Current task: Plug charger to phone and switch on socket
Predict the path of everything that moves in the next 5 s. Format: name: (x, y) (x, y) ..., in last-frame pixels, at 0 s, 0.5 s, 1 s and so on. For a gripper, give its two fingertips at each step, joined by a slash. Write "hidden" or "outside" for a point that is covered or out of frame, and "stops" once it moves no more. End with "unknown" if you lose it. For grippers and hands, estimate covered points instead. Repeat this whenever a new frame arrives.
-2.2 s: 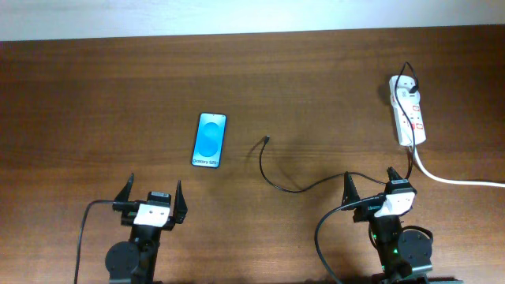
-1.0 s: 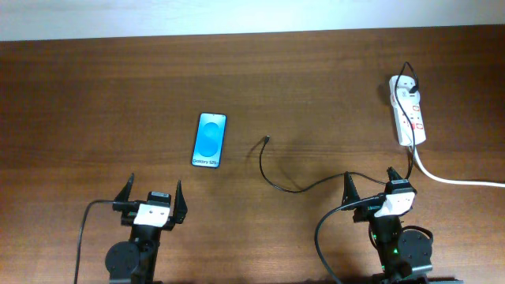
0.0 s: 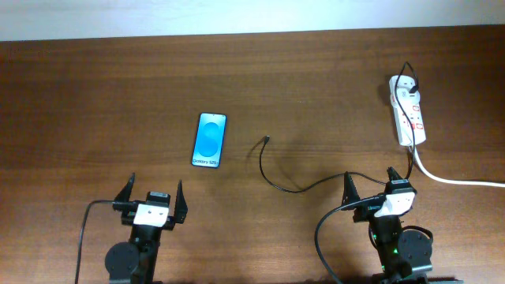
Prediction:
robot's left gripper: (134, 176)/(178, 182) (147, 174)/(189, 182) (151, 123)/(191, 128) (175, 112)/(209, 111) (191, 114)/(225, 115) (197, 129)/(228, 133) (192, 130)/(225, 137) (191, 132)/(225, 134) (192, 136)/(222, 137) stops

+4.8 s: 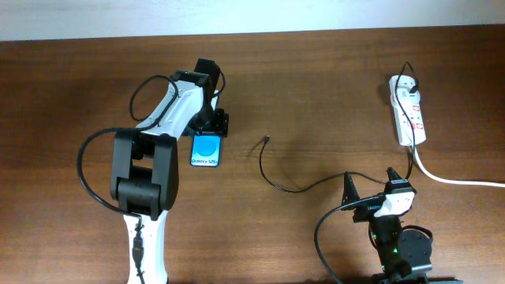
blue-screen smartphone: (207, 139) (207, 140) (206, 143) (205, 142) (207, 133) (211, 124) (215, 115) (218, 107) (217, 106) (229, 117) (234, 123)
robot's left gripper: (194, 137)/(221, 138) (194, 138)/(220, 139) (194, 138)/(220, 139) (193, 133)/(220, 134) (192, 131)/(219, 129) (204, 130)/(230, 117) (211, 129)/(226, 102) (215, 121)/(226, 91) (213, 120)/(224, 91) (219, 130)/(234, 103) (225, 138)/(244, 115)
robot's right gripper: (348, 173)/(388, 169) (348, 173)/(388, 169) (348, 173)/(388, 169) (348, 173)/(388, 169) (348, 173)/(388, 169) (348, 173)/(388, 169) (340, 176)/(379, 168) (326, 169)/(356, 159) (282, 129)/(295, 127) (245, 129)/(260, 130) (240, 131)/(257, 135)

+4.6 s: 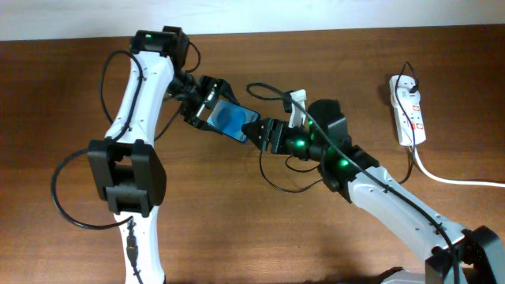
blue-screen smartphone: (231, 119) (235, 124) (238, 127) (239, 126) (240, 130) (241, 140) (266, 108) (271, 79) (267, 69) (267, 63) (268, 57)
robot's left gripper: (222, 132)/(238, 106) (224, 138)/(243, 116) (231, 138)/(249, 115) (232, 138)/(250, 115) (232, 138)/(250, 114) (242, 125)/(242, 125) (231, 115)/(250, 101) (239, 74)/(246, 60) (254, 75)/(259, 63) (265, 63)/(270, 54) (273, 41)/(275, 36)
robot's right gripper: (244, 127)/(259, 130) (241, 131)/(256, 135) (241, 126)/(253, 129) (244, 127)/(251, 128) (246, 126)/(251, 127) (247, 127)/(247, 127) (278, 99)/(279, 100) (294, 65)/(294, 65) (275, 69)/(275, 69) (274, 64)/(274, 64) (278, 58)/(278, 59)

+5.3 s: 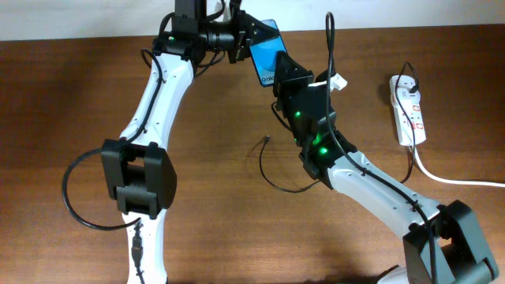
blue-screen smartphone: (268, 53) (268, 53) (275, 52) (226, 80) (194, 94) (181, 92) (169, 90) (174, 99) (179, 108) (185, 117) (185, 117)
robot's left gripper: (276, 37)/(277, 32) (277, 35)/(278, 32) (280, 33)/(281, 31) (238, 53)/(239, 52) (191, 80)/(191, 79) (175, 63)/(175, 63) (176, 74)/(177, 72) (195, 103)/(195, 101) stops
robot's right gripper: (279, 58)/(279, 58) (278, 58)/(278, 61) (268, 58)/(270, 71) (300, 73)/(314, 96) (277, 117)/(309, 123) (269, 121)/(303, 122) (264, 125)/(294, 125) (266, 126)/(292, 129) (264, 138)/(284, 142) (252, 143)/(267, 147) (256, 144)/(256, 144)

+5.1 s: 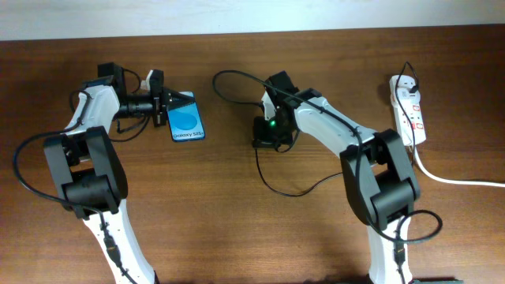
blue-screen smartphone: (185, 117) (183, 110) (184, 99) (188, 87) (191, 78) (191, 77) (191, 77) (191, 77) (191, 77) (190, 78) (203, 79)
black charger cable: (352, 173) (338, 166) (324, 164) (320, 163) (324, 165) (344, 173) (347, 176) (347, 177) (347, 177) (333, 166) (322, 161)
robot's left gripper: (194, 102)/(194, 100) (194, 96)/(194, 94) (191, 80)/(191, 78) (207, 63)/(207, 62) (199, 59)/(199, 58) (199, 59)/(199, 58) (199, 59)/(199, 58) (200, 59)/(199, 58) (200, 59)/(200, 58) (200, 60)/(200, 58) (216, 61)/(216, 60)
robot's right gripper: (254, 145)/(255, 145) (240, 149)/(240, 149) (208, 135)/(208, 135) (203, 131)/(203, 131) (216, 128)/(216, 128) (244, 159)/(250, 162) (250, 169)/(264, 177) (249, 175)/(258, 181) (244, 182)/(250, 184) (230, 157)/(230, 157) (211, 139)/(211, 139)

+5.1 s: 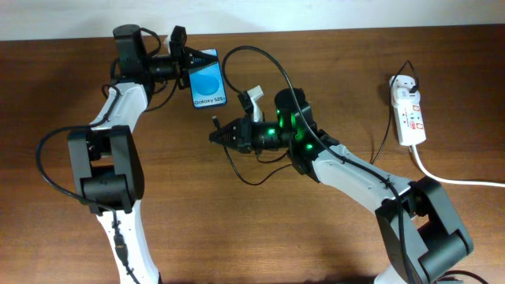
blue-screen smartphone: (206, 79) (216, 77) (216, 77) (216, 74) (216, 69) (219, 69) (223, 68) (223, 67) (223, 66) stops
robot's left gripper: (217, 61)/(217, 59) (225, 59)/(225, 57) (225, 59)/(225, 57) (224, 55)/(224, 54) (224, 49)/(223, 47) (231, 50)/(231, 48) (231, 49)/(231, 48) (231, 47)/(231, 46) (231, 47)/(231, 46) (234, 48)/(234, 47) (235, 47)/(235, 46)
robot's right gripper: (211, 137)/(211, 137) (218, 127)/(218, 127) (219, 128)/(219, 128) (217, 134)/(217, 134) (222, 119)/(222, 119) (223, 118)/(223, 118) stops

